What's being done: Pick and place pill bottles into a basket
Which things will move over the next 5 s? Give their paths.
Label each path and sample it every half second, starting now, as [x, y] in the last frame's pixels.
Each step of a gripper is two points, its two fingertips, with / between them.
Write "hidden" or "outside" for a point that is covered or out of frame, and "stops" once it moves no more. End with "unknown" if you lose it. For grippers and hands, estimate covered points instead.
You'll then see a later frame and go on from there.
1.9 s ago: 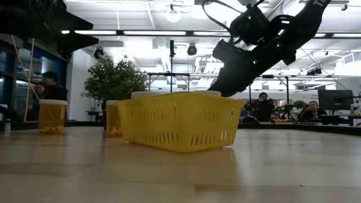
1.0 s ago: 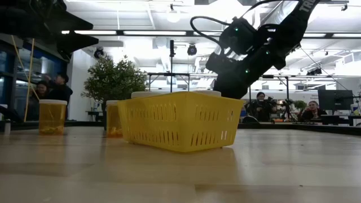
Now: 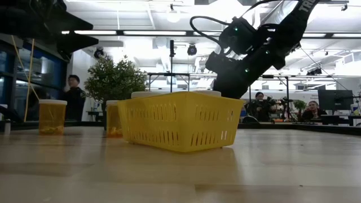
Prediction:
amber pill bottle with white cap: hidden [179, 86] [170, 50] [171, 59] [178, 62] [182, 66] [179, 91] [182, 102] [184, 113] [186, 116] [186, 116]
robot's right gripper: [199, 113]/[199, 113] [178, 77]/[177, 83] [172, 35]/[166, 47] [175, 43]/[165, 55] [186, 41]/[172, 55] [185, 48]/[173, 60] [183, 72]/[171, 80] [185, 81]/[172, 89] [190, 94]/[176, 99] [210, 54]/[198, 68] [249, 6]/[231, 21]

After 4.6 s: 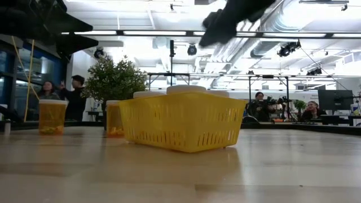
amber pill bottle with white cap: [52, 117] [52, 117] [52, 117] [52, 117] [52, 117] [52, 117] [53, 117] [53, 117] [53, 117] [52, 117] [61, 104]
robot's left gripper: [98, 44]/[92, 28] [97, 47]/[91, 33] [96, 63]/[86, 52] [85, 84]/[76, 68] [64, 97]/[56, 92] [58, 97]/[51, 95] [61, 96]/[54, 95] [64, 103]/[50, 106] [64, 111]/[48, 114] [67, 113]/[52, 116] [62, 114]/[50, 116]
robot's right gripper: [214, 32]/[201, 48] [248, 14]/[234, 27] [243, 24]/[236, 30] [243, 28]/[236, 31] [244, 38]/[237, 40] [245, 43]/[237, 44] [245, 43]/[238, 45] [245, 43]/[238, 45] [246, 45]/[238, 46] stops

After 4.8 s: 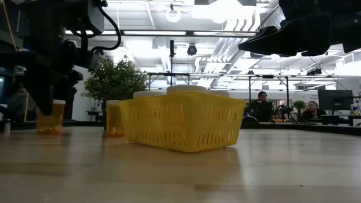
amber pill bottle with white cap: [50, 117] [77, 85] [104, 52] [105, 47] [106, 47] [107, 46] [111, 44] [118, 42] [116, 93] [114, 125] [113, 126]
robot's left gripper: [64, 113]/[52, 116] [68, 102]/[57, 101] [113, 55]/[107, 45] [115, 51]/[109, 40] [116, 50]/[109, 39] [120, 49]/[112, 37] [124, 46]/[116, 34] [131, 43]/[123, 31] [136, 41]/[128, 29] [134, 40]/[129, 32] [116, 63]/[109, 56]
robot's right gripper: [246, 46]/[238, 47] [246, 46]/[238, 47] [244, 34]/[236, 41] [180, 24]/[177, 37] [132, 36]/[134, 49] [132, 38]/[134, 51] [121, 42]/[123, 55] [118, 36]/[121, 49] [119, 38]/[120, 51] [119, 43]/[121, 54] [140, 51]/[141, 62]

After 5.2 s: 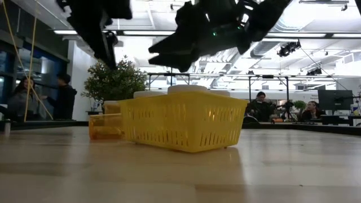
amber pill bottle with white cap: [113, 126] [114, 126] [123, 127] [124, 127] [124, 127] [124, 127] [123, 127] [115, 124] [100, 108] [92, 89] [117, 55]
robot's left gripper: [116, 71]/[109, 61] [104, 109]/[96, 104] [111, 113]/[106, 112] [117, 112]/[118, 107] [116, 128]/[117, 128] [122, 130]/[123, 130] [121, 135]/[120, 137] [110, 136]/[107, 138] [100, 123]/[95, 124] [93, 100]/[86, 99] [125, 69]/[120, 63]
robot's right gripper: [149, 50]/[149, 61] [153, 58]/[153, 67] [155, 63]/[154, 71] [155, 63]/[154, 72] [157, 67]/[155, 75] [157, 68]/[156, 76] [157, 67]/[155, 75] [157, 67]/[155, 75] [158, 61]/[157, 70] [164, 50]/[164, 61] [211, 25]/[204, 39]

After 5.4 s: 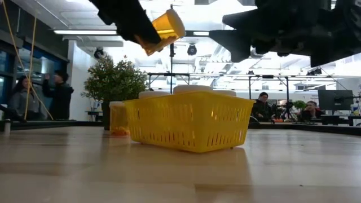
amber pill bottle with white cap: [160, 32] [162, 38] [161, 41] [165, 46] [169, 44] [174, 40] [174, 39] [175, 39] [181, 42] [187, 46] [192, 49]
robot's left gripper: [161, 50]/[160, 43] [163, 55]/[162, 49] [161, 56]/[161, 51] [165, 56]/[167, 53] [171, 54]/[173, 51] [174, 52]/[175, 49] [175, 50]/[177, 46] [176, 50]/[177, 46] [174, 51]/[176, 45] [144, 43]/[142, 36] [135, 37]/[133, 30]
robot's right gripper: [221, 20]/[209, 34] [196, 36]/[186, 45] [182, 27]/[174, 38] [177, 33]/[173, 40] [175, 37]/[171, 45] [176, 34]/[171, 43] [176, 34]/[171, 43] [175, 36]/[171, 43] [175, 36]/[171, 43] [180, 35]/[176, 43] [199, 46]/[190, 55]

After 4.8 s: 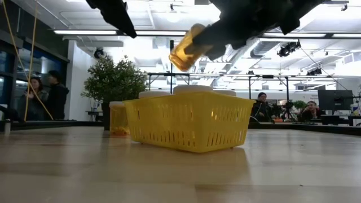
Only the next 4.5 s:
amber pill bottle with white cap: [191, 48] [194, 50] [197, 52] [188, 59] [195, 72] [199, 80] [201, 85] [204, 100] [207, 115] [206, 115]
robot's left gripper: [136, 36]/[134, 29] [130, 38]/[127, 32] [129, 37]/[126, 33] [126, 38]/[123, 34] [124, 39]/[122, 35] [125, 39]/[122, 35] [125, 39]/[123, 35] [125, 39]/[122, 35] [125, 39]/[122, 35] [126, 45]/[124, 40]
robot's right gripper: [191, 41]/[184, 50] [202, 53]/[193, 61] [200, 46]/[190, 55] [188, 53]/[179, 60] [196, 71]/[185, 76] [205, 80]/[193, 84] [206, 80]/[193, 85] [207, 83]/[194, 87] [208, 82]/[192, 88] [215, 57]/[199, 67]

